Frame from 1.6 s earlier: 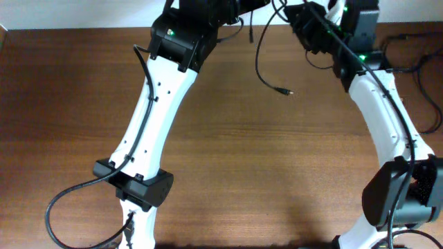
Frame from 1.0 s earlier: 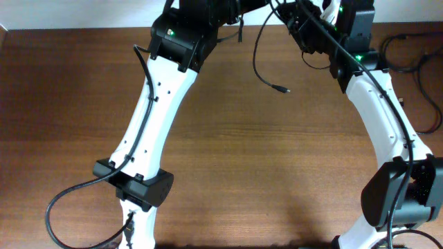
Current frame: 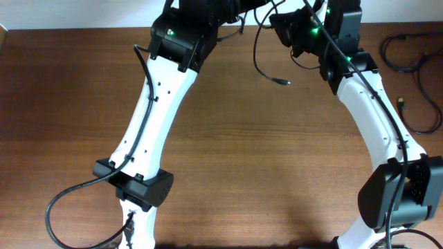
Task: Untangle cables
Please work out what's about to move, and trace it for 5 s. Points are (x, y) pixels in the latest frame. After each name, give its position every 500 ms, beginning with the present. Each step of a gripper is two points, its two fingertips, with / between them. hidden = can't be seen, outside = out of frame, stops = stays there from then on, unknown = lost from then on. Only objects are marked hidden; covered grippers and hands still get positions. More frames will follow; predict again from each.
black cable with plugs: (260, 38) (248, 36) (237, 35) (228, 34) (224, 37) (220, 40) (221, 42) (228, 44) (235, 45) (243, 45) (237, 46)
robot's right gripper: (271, 18)/(271, 19) (353, 37)/(353, 37) (342, 41)/(342, 41) (305, 45)/(305, 45) (257, 62)/(257, 62) (266, 49)/(266, 49) (242, 45)/(267, 31) (230, 54)/(255, 36) (228, 55)/(253, 36) (243, 49)/(268, 32) (276, 41)/(276, 41)

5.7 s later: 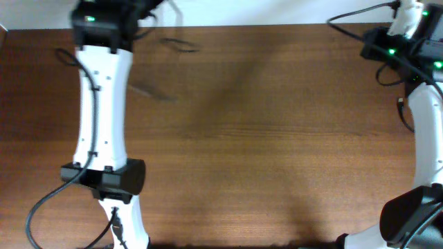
black cable with plugs: (163, 52) (253, 57) (234, 76) (230, 80) (230, 84) (309, 46) (325, 49) (301, 74) (301, 74) (300, 75) (296, 71)
robot's left gripper: outside (246, 32)/(246, 32) outside outside (169, 2)/outside (168, 8)/outside (176, 20)/(217, 8) (242, 28)/(275, 20) (302, 31)/(321, 30) (316, 54)/(318, 36) (334, 60)/(337, 44)
robot's right gripper: (363, 34)/(363, 34) (339, 37)/(339, 37) (319, 45)/(319, 45) (251, 78)/(277, 72) (253, 86)/(261, 84) (331, 5)/(331, 5) (297, 31)/(297, 31) (317, 27)/(317, 27) (324, 29)/(324, 29) stops

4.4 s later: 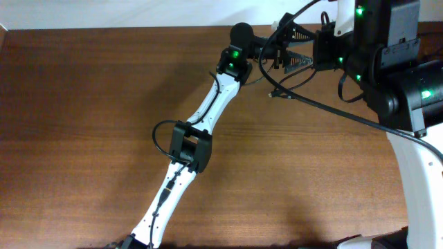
black cable with plugs: (301, 76) (297, 71) (278, 65) (219, 56) (235, 62) (225, 56) (178, 64) (98, 87) (123, 90) (147, 93) (156, 94)
robot's left gripper: (313, 58)/(318, 37) (334, 62)/(337, 42) (302, 36)/(302, 36) (200, 15)/(200, 15) (249, 35)/(249, 20) (242, 5)/outside outside outside (185, 21)/(226, 13) (121, 17)/(160, 1) (103, 24)/(142, 8)
robot's right gripper: (325, 29)/(325, 29) (325, 30)/(325, 30) (330, 29)/(330, 29) outside (399, 26)/(422, 31) (373, 24)/(397, 25) (366, 23)/(392, 24) (359, 22)/(385, 23) (357, 28)/(383, 28) (251, 50)/(268, 44) (199, 87)/(213, 79)

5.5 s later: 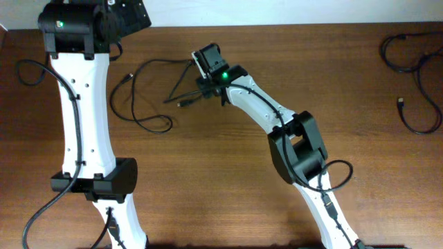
black cable with plugs: (156, 94) (168, 95) (181, 96) (181, 96) (181, 96) (181, 96) (181, 96) (250, 79) (335, 73) (353, 75) (355, 76)
robot's left gripper: (98, 30)/(137, 14) (98, 33)/(138, 17) (97, 30)/(137, 15) (37, 46)/(76, 23) (43, 47)/(82, 24) (47, 49)/(85, 27) (48, 52)/(86, 30) (52, 51)/(90, 29) (53, 51)/(91, 29) (54, 51)/(92, 29) (59, 50)/(96, 28)
robot's right gripper: (204, 83)/(217, 75) (292, 69)/(292, 69) (280, 41)/(301, 42) (196, 83)/(216, 75) (169, 125)/(188, 120) (164, 120)/(183, 120) (177, 125)/(178, 125) (264, 86)/(264, 86) (369, 91)/(369, 91) (374, 87)/(396, 104) (425, 32)/outside

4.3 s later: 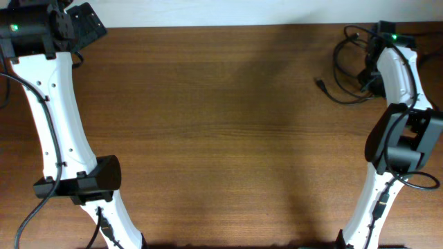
robot's right gripper: (381, 94)/(381, 94) (384, 70)/(411, 90) (427, 21)/outside (412, 23)/outside (412, 23)/outside (411, 23)/outside outside (362, 107)/(420, 102) (323, 146)/(366, 136) (328, 149)/(367, 149) (329, 149)/(368, 149)

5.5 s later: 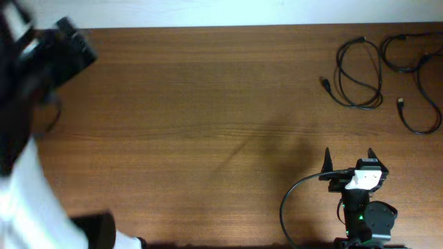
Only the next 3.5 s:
robot's left gripper: (44, 67)/(85, 37) (28, 115)/(78, 95) (67, 114)/(115, 116) (94, 144)/(139, 150) (115, 151)/(150, 146) (115, 154)/(153, 152) stops

